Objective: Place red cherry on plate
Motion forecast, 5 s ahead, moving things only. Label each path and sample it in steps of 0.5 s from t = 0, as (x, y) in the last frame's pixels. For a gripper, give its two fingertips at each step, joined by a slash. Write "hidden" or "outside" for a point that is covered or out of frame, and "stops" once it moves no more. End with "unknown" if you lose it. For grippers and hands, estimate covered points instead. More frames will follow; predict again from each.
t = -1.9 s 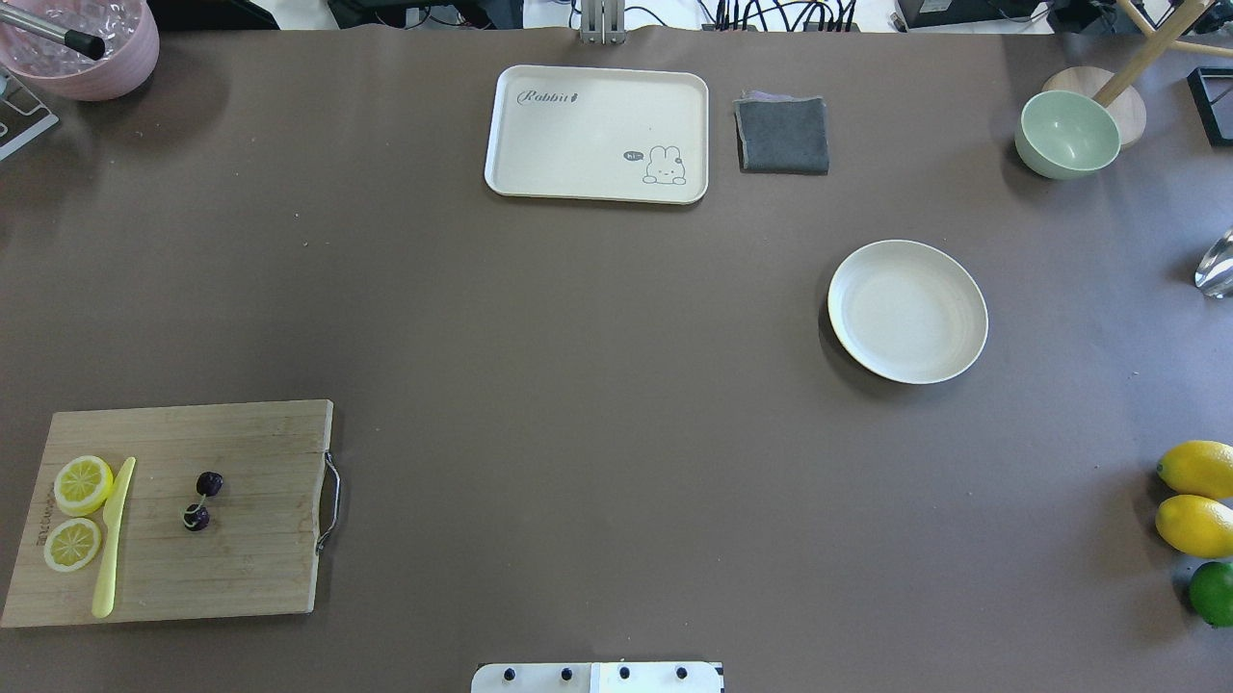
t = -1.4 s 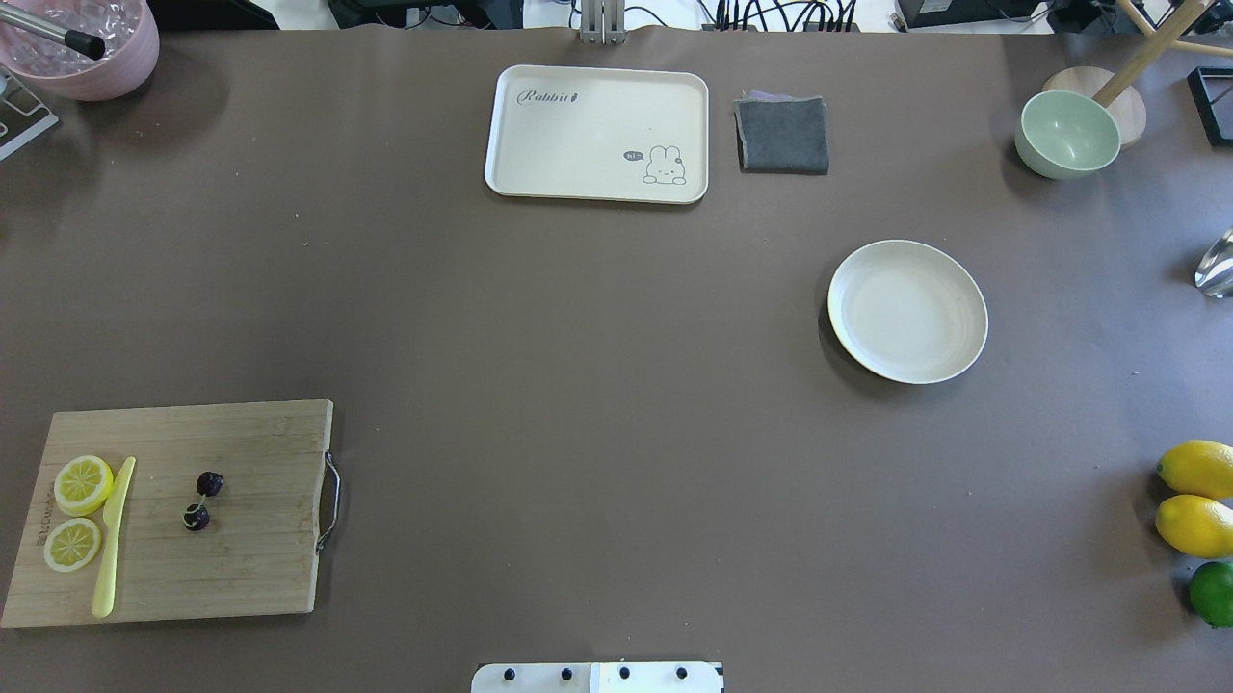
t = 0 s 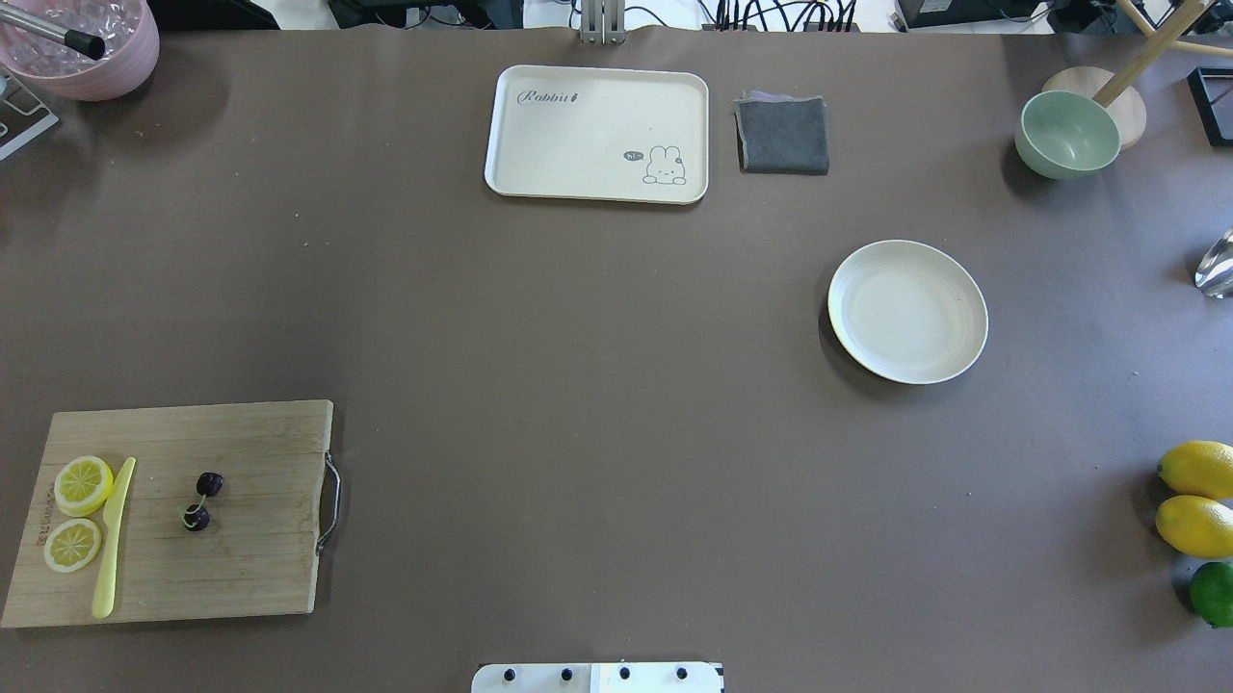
round cream plate: (907, 312) (907, 312) (907, 312) (887, 309) (814, 301) (731, 299) (606, 350) (561, 375) stops
robot's left gripper: outside outside outside outside outside outside outside outside outside/(38, 256) (123, 375)/(187, 377) (168, 465)/(231, 476)
robot's right gripper: outside (1036, 251)/(1108, 252) (987, 302)/(1042, 309) (967, 326)/(994, 331) (940, 314)/(943, 315) (799, 315)/(802, 316) (660, 375)/(663, 376) (628, 382)/(648, 389) (664, 303)/(730, 320) (855, 219)/(927, 226) (1006, 192)/(1079, 193)

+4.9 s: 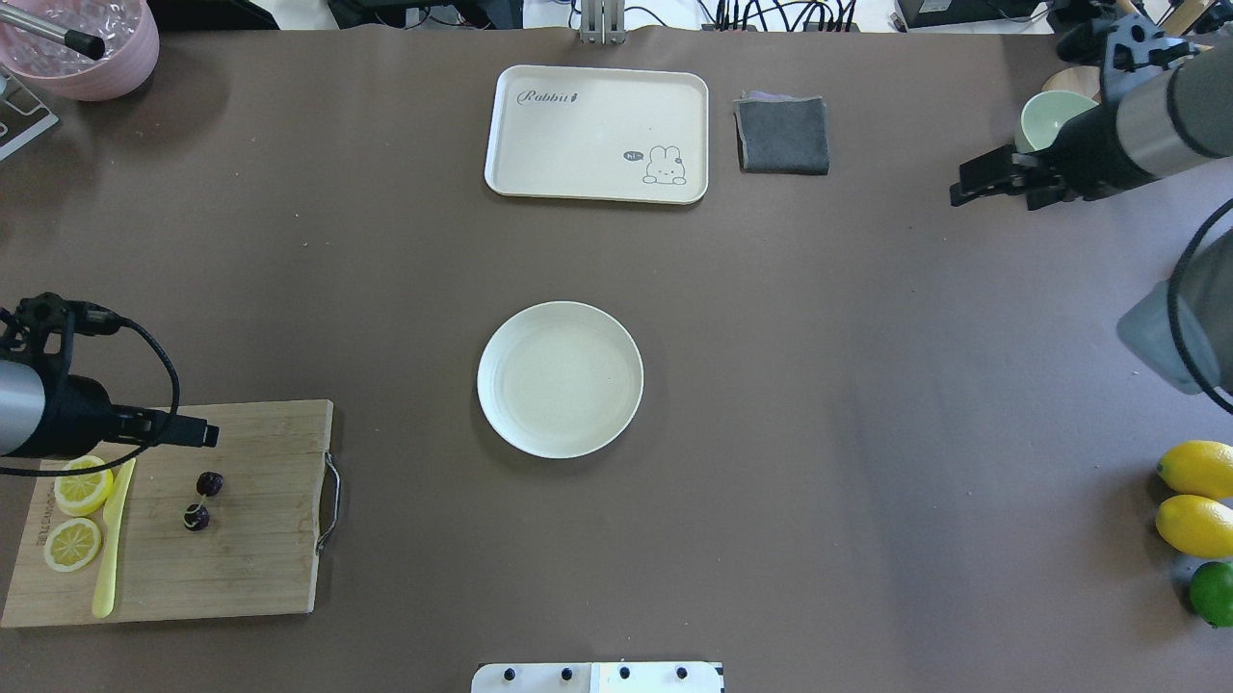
pair of dark red cherries: (202, 500) (202, 500) (213, 499) (296, 459) (412, 405) (504, 378) (541, 400) stops
robot's left gripper: (165, 451)/(229, 460) (183, 501)/(224, 510) (213, 510)/(215, 511) (273, 477)/(275, 477) (407, 419)/(409, 418) (522, 380)/(524, 379) (524, 384)/(550, 378) (420, 326)/(492, 310) (183, 225)/(271, 225) outside outside
robot's right gripper: (986, 194)/(1058, 195) (1061, 188)/(1135, 187) (1089, 192)/(1163, 190) (1173, 232)/outside outside outside outside outside outside outside outside

